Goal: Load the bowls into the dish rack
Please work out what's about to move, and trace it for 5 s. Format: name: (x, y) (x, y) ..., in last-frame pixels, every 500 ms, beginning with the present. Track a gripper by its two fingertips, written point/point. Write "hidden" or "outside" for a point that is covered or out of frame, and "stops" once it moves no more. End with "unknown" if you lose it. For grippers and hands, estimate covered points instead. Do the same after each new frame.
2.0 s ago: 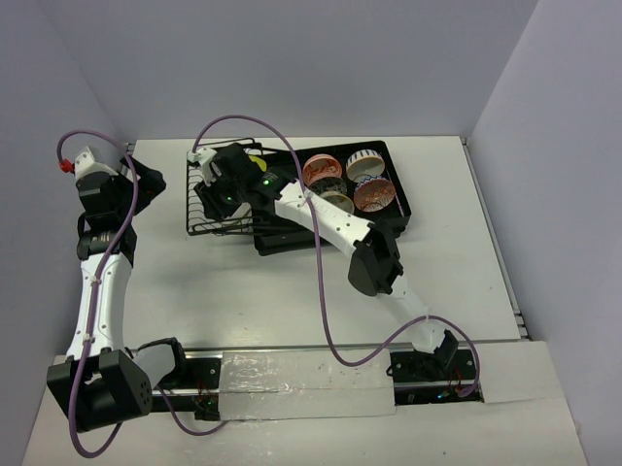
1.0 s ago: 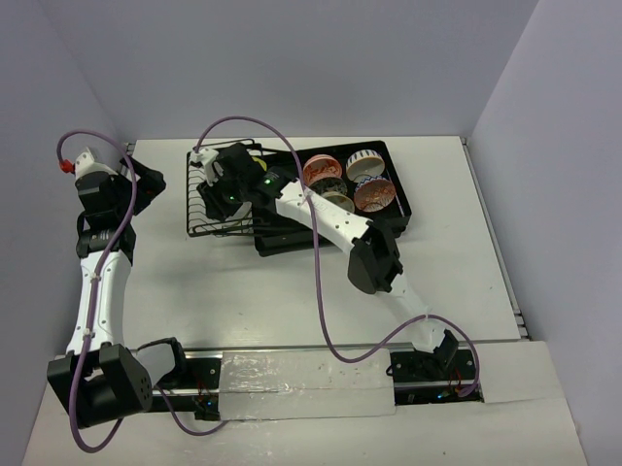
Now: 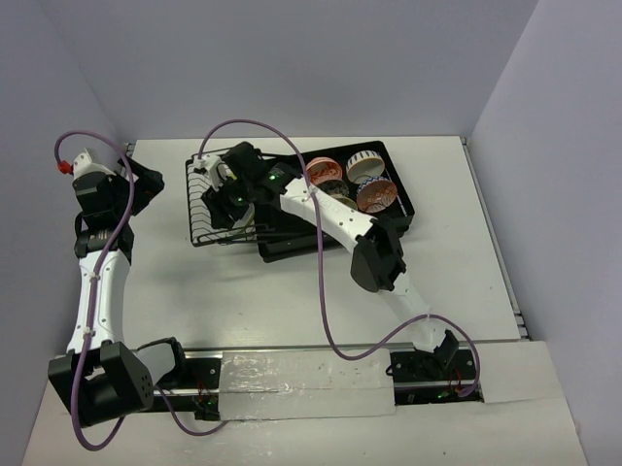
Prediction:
robot's right gripper: (213, 228)/(221, 216) (216, 230)/(224, 216) (220, 229)/(227, 215) (225, 223)/(233, 208) (221, 225)/(229, 211) (213, 229)/(222, 215) (207, 231)/(216, 216) (206, 231)/(215, 216) (206, 231)/(215, 216) (210, 230)/(219, 216) (213, 232)/(221, 219)

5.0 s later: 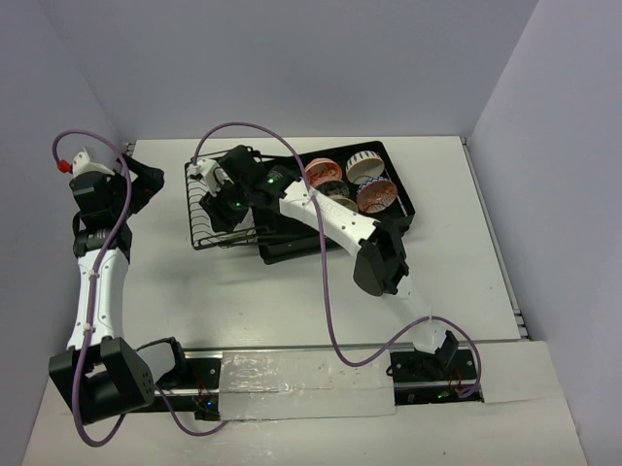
robot's right gripper: (213, 232)/(221, 219) (216, 228)/(225, 212) (267, 173)/(284, 159) (377, 180)/(396, 180) (412, 204)/(428, 209) (397, 210)/(412, 214) (393, 207)/(407, 212) (399, 207)/(413, 212) (402, 215)/(416, 220) (404, 215)/(413, 219) (405, 219)/(413, 222)

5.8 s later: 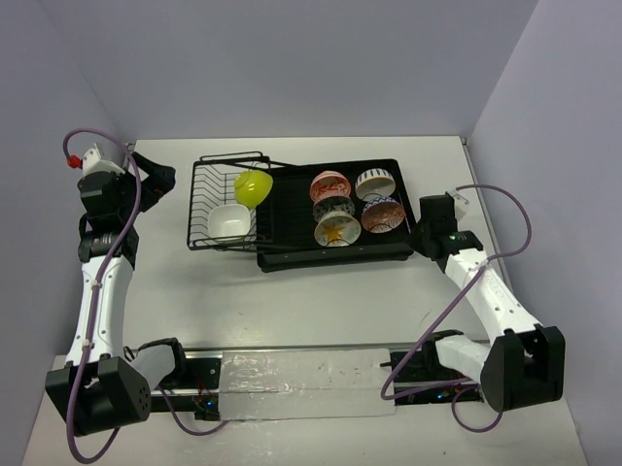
robot's right gripper: (411, 241)/(416, 245) (418, 228)/(423, 231) (371, 199)/(379, 200) (249, 193)/(257, 190) (222, 222)/(229, 217) (210, 233)/(217, 227) (206, 234)/(213, 227) (205, 235)/(212, 228) (208, 236)/(215, 230) stops

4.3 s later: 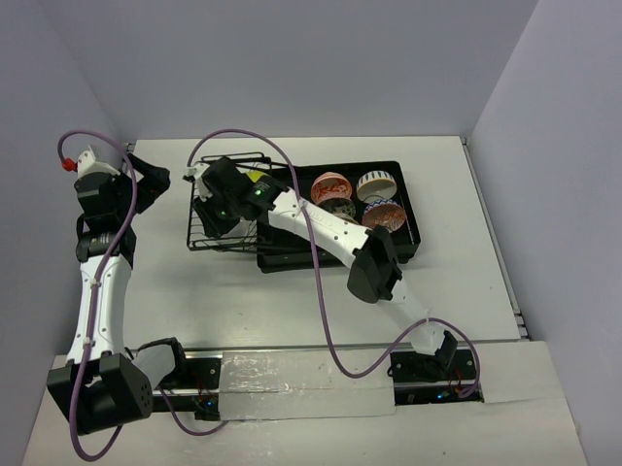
robot's left gripper: (142, 190)/(166, 170) (144, 190)/(168, 170) (145, 189)/(169, 169) (146, 188)/(169, 169) (147, 188)/(170, 169) (150, 190)/(174, 170) (176, 201)/(202, 184) (196, 191)/(214, 183) (202, 189)/(209, 186) (208, 200)/(216, 198) (211, 203)/(218, 200)
robot's right gripper: (206, 237)/(213, 231) (207, 239)/(217, 230) (213, 239)/(218, 235) (221, 243)/(221, 243) (224, 247)/(228, 243) (219, 240)/(227, 233) (220, 231)/(231, 222) (240, 241)/(252, 233) (245, 225)/(257, 218) (248, 231)/(259, 224) (250, 232)/(260, 226)

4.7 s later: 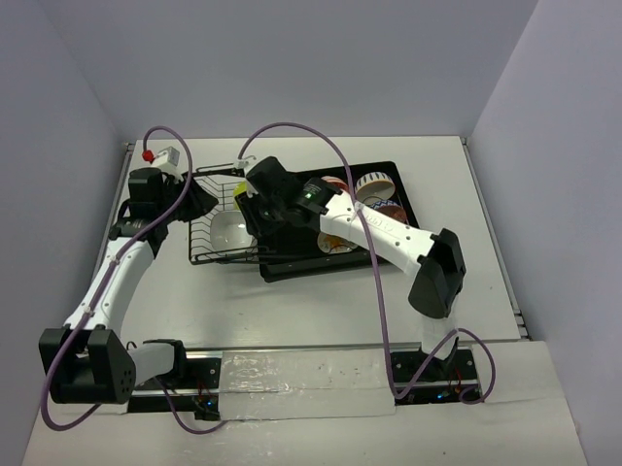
square green bowl with white inside: (231, 231) (231, 231) (232, 232) (234, 235) (236, 234) (243, 227) (253, 227) (292, 311) (299, 327) stops
robot's left gripper: (210, 202)/(217, 200) (211, 203)/(218, 200) (211, 202)/(217, 200) (209, 202)/(215, 200) (208, 200)/(214, 198) (208, 200)/(214, 198) (201, 201)/(208, 198) (188, 201)/(207, 192) (182, 201)/(206, 191) stops
robot's right gripper: (249, 230)/(260, 223) (249, 232)/(259, 226) (247, 231)/(251, 228) (248, 230)/(249, 229) (250, 228)/(251, 228) (250, 224)/(251, 223) (268, 216)/(269, 215) (308, 303)/(308, 302) (311, 317)/(312, 317) (314, 322)/(316, 320) (307, 310)/(314, 304)

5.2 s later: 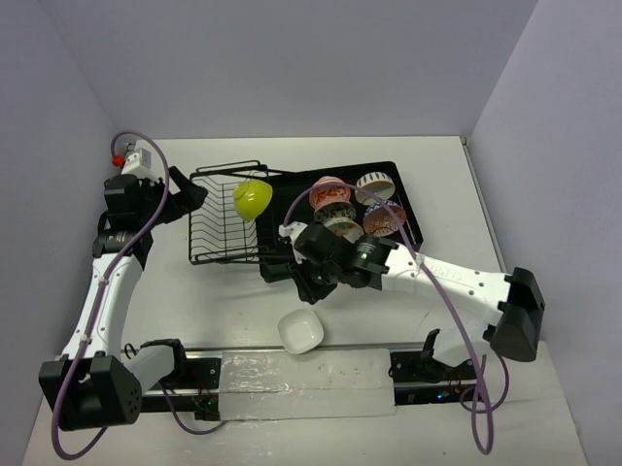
square green bowl with white inside: (300, 331) (300, 331) (300, 331) (299, 331) (298, 330) (291, 306) (282, 271) (273, 246) (258, 229) (251, 223) (250, 223)
robot's right gripper: (301, 298)/(309, 291) (292, 327)/(300, 319) (274, 334)/(282, 327) (277, 337)/(283, 332) (282, 340)/(286, 336) (284, 339)/(285, 339) (260, 300)/(261, 299) (278, 234)/(278, 234) (270, 213)/(270, 213) (258, 211)/(258, 211) (260, 210)/(260, 211)

